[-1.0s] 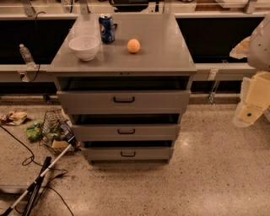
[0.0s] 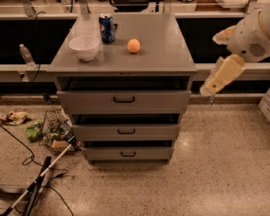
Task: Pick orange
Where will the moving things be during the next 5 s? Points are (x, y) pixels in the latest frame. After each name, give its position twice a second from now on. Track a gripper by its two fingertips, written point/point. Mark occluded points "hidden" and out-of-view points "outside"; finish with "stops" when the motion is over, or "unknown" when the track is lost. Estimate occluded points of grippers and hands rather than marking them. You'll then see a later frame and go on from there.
robot gripper: (203, 92)/(213, 39) (185, 77)/(203, 32) (170, 70)/(191, 34) (160, 65)/(183, 31) (151, 60)/(176, 29) (140, 56)/(164, 30) (130, 54)/(155, 31) (128, 53)/(152, 32) (125, 52)/(148, 32) (123, 51)/(139, 35) (124, 48)/(134, 38)

